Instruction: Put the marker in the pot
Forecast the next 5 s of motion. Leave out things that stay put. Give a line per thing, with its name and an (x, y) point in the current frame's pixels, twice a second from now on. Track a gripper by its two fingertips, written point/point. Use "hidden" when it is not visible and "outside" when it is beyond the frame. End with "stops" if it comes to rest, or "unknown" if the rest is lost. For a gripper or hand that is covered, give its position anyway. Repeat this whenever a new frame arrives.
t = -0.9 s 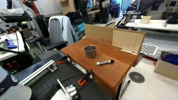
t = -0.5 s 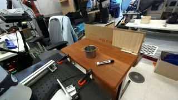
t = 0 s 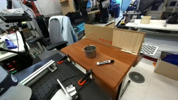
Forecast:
black and white marker: (105, 62) (105, 62) (105, 62) (105, 62) (105, 62) (106, 63) (107, 64) (107, 66) (108, 64) (107, 51) (100, 47)
gripper: (106, 19)/(88, 22) (104, 26)/(88, 27) (113, 41)/(100, 37) (117, 56)/(108, 48) (119, 66)/(113, 57) (116, 67)/(111, 59) (116, 68)/(112, 62) (116, 67)/(115, 65) (117, 64)/(116, 62) (115, 50)/(114, 48) (113, 38)/(111, 37)

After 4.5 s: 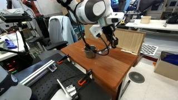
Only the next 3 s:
black and white marker: (107, 50) (100, 47) (93, 45) (91, 47) (93, 48) stops
gripper: (115, 48)/(114, 47) (113, 38)/(111, 37) (101, 40)/(100, 39) (97, 43)/(95, 42) (99, 44)/(95, 41) (101, 41)/(95, 38) (100, 38)/(95, 34)

